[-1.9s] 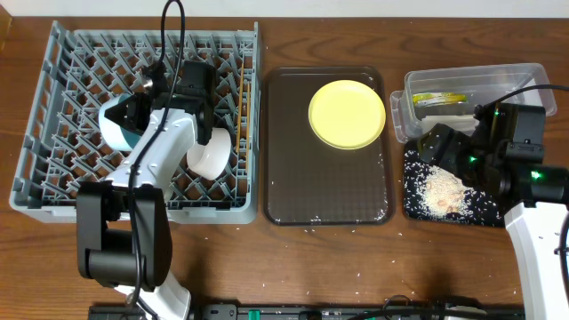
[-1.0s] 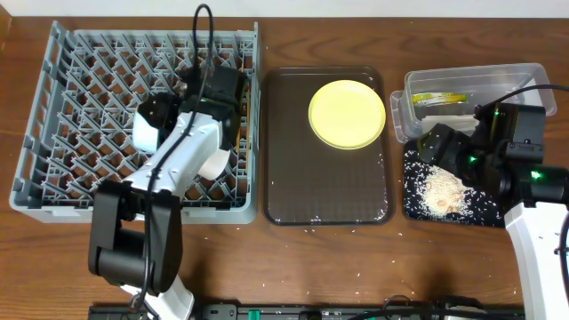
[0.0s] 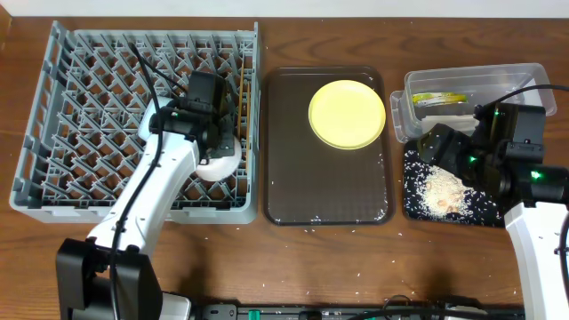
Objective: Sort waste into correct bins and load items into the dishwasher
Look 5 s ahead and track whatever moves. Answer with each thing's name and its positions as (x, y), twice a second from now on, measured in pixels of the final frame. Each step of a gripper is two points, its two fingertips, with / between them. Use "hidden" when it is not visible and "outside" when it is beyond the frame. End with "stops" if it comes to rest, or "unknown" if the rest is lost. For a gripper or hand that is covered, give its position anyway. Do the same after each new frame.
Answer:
light blue bowl: (158, 121) hidden hidden hidden (165, 132) (171, 132) (172, 132) (170, 131) hidden hidden (169, 125)
yellow plate: (347, 114) (347, 114) (347, 114) (347, 114) (347, 114) (347, 114) (347, 114) (347, 114) (337, 122) (328, 130) (326, 131)
robot's left gripper: (215, 145)/(216, 145) (193, 131)/(195, 130) (134, 112)/(135, 112) (164, 128)/(165, 127) (162, 126)/(163, 125) (163, 133)/(165, 132) (165, 136)/(169, 135) (138, 148)/(179, 134) (187, 166)/(225, 159) (247, 139)/(282, 142) (262, 132)/(294, 129)
robot's right gripper: (421, 140)/(459, 162) (421, 140)/(459, 162) (421, 140)/(459, 162) (421, 140)/(459, 162) (421, 140)/(459, 162) (421, 140)/(459, 162) (421, 140)/(459, 162) (421, 140)/(459, 162) (357, 139)/(377, 155) (359, 153)/(359, 153) (371, 124)/(371, 124)

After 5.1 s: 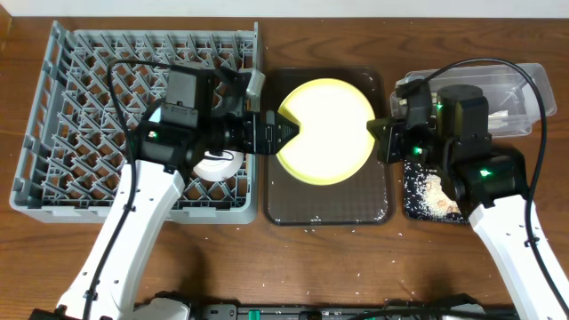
yellow plate: (325, 132) (257, 105) hidden (216, 84) (208, 86) stops
robot's left gripper: (270, 131)/(298, 130) (230, 107)/(234, 107) (180, 72)/(184, 72) (198, 73)/(216, 75) (204, 86)/(257, 94) (206, 125)/(261, 131) (150, 150)/(196, 144) (172, 181)/(213, 179) (175, 184)/(216, 182) stops
robot's right gripper: (367, 126)/(367, 126) (359, 135)/(399, 132) (370, 131)/(412, 136) (368, 134)/(409, 140) (368, 135)/(409, 140) (368, 135)/(409, 141) (368, 135)/(409, 141) (368, 135)/(409, 141) (368, 135)/(409, 141) (382, 144)/(428, 140) (411, 191)/(461, 183)

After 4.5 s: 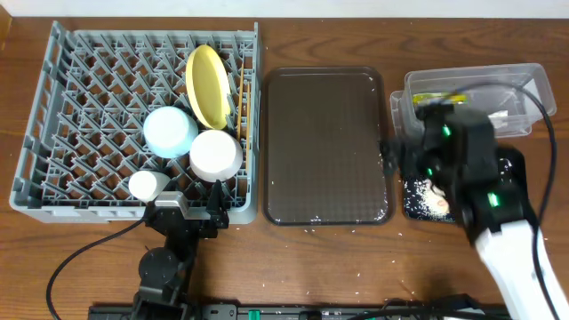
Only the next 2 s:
robot's right gripper: (382, 144)/(428, 140) (411, 191)/(461, 183) (410, 185)/(461, 178) stops

